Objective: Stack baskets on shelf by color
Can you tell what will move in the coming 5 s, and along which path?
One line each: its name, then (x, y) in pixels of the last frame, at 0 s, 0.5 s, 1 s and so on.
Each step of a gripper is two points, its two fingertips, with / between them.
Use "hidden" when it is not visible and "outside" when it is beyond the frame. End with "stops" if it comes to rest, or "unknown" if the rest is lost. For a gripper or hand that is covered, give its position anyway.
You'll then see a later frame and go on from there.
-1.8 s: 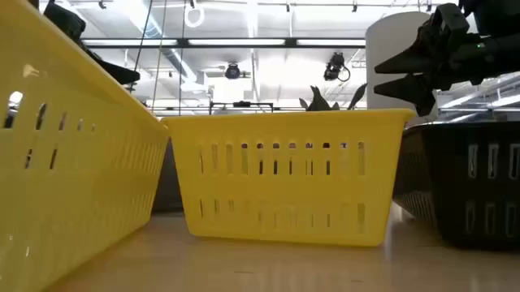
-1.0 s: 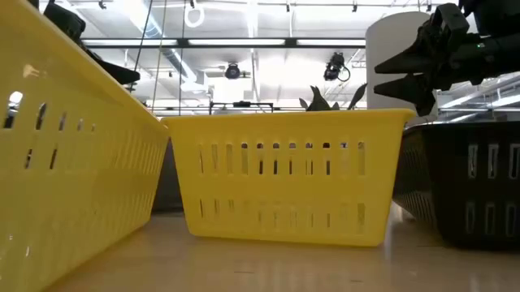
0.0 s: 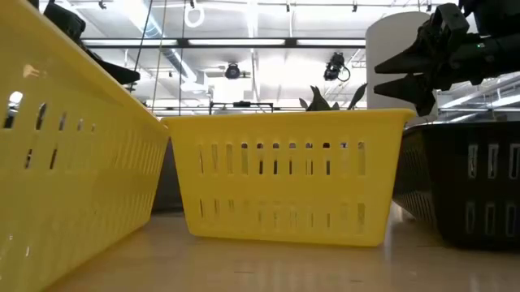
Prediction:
robot's left gripper: (139, 79)/(139, 79) (139, 79)/(139, 79) (139, 79)/(139, 79) (136, 76)/(134, 74) (118, 59)/(117, 57) (45, 73)/(44, 72) outside outside outside outside outside

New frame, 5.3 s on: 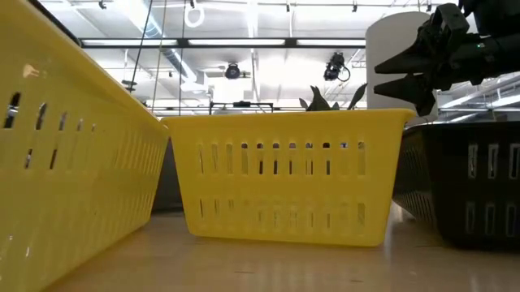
translucent gray bin: hidden hidden (69, 24) (115, 23) (136, 45) (146, 95) (148, 144) (149, 161) stops
robot's left gripper: outside outside (98, 44)/(98, 44) (194, 9)/(194, 9) (214, 37)/(213, 37) (211, 80)/(209, 80) (203, 98)/(185, 97) (260, 88)/(247, 89) (273, 124)/(260, 127) (273, 145)/(258, 149) (262, 162)/(249, 167)

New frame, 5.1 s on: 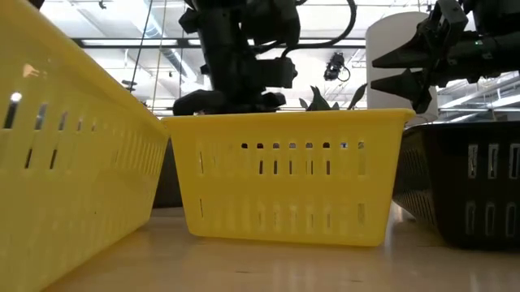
translucent gray bin: hidden hidden hidden (259, 118) (214, 57) (156, 47) (146, 61) (142, 87) (146, 126) (146, 143) (147, 144)
robot's left gripper: (261, 165)/(247, 170) (257, 167)/(250, 170) (242, 163)/(242, 163) (231, 107)/(231, 107) (170, 31)/(170, 31) outside outside outside (5, 66)/outside (36, 64)/outside (19, 128)/outside

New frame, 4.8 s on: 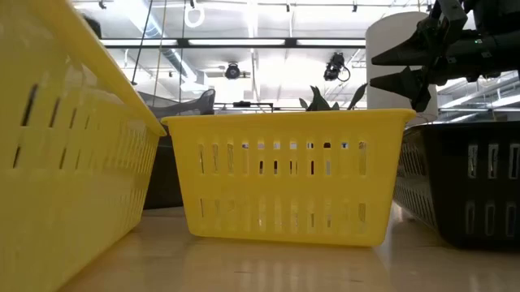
translucent gray bin: (146, 162) (148, 160) (157, 140) (165, 121) (171, 109) (165, 126) (162, 133) stops
translucent gray bin: (146, 144) (148, 145) (157, 128) (165, 110) (171, 100) (165, 119) (162, 128) (160, 131) stops
translucent gray bin: (149, 170) (150, 167) (158, 148) (166, 129) (171, 116) (165, 131) (162, 138) stops
robot's left gripper: (27, 105)/outside (6, 129)/outside (42, 90)/(39, 90) (138, 58)/(137, 58) (164, 97)/(164, 97) (155, 122)/(155, 122) (149, 123)/(146, 122) (156, 112)/(149, 113) (164, 81)/(157, 81) (149, 79)/(139, 73) (134, 114)/(111, 106)

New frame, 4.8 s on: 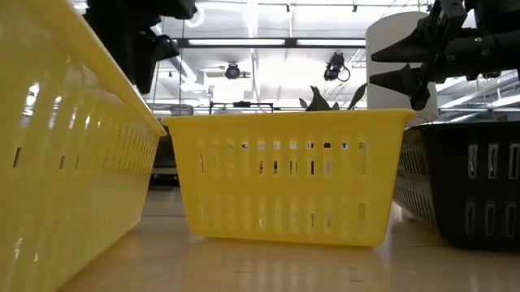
yellow slotted basket: (288, 175) (288, 175) (288, 175) (288, 175) (279, 177) (270, 179) (253, 166) (208, 96) (163, 26) (128, 26) (97, 47)
robot's left gripper: (145, 95)/(129, 87) (142, 107)/(112, 93) (273, 105)/(266, 95) (318, 139)/(313, 136) (313, 176)/(310, 178) (311, 182)/(311, 182) (295, 135)/(295, 135) (250, 47)/(250, 47) (197, 40)/(197, 39) (130, 49)/(130, 48) (116, 67)/(115, 66)

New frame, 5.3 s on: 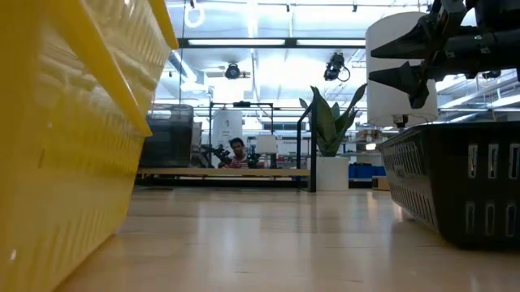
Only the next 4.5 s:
yellow slotted basket: (54, 146) (59, 149) (59, 149) (77, 161) (94, 172) (141, 170) stops
yellow slotted basket: (85, 65) (62, 125) (62, 125) (79, 136) (96, 147) (143, 153) stops
robot's left gripper: (95, 80)/(94, 79) (119, 89)/(111, 66) (82, 105)/(75, 84) (109, 145)/(104, 130) (185, 160)/(192, 155) (240, 122)/(248, 115) (326, 117)/(340, 107) (387, 138)/(408, 127) (399, 160)/(432, 144) (403, 172)/(434, 160)

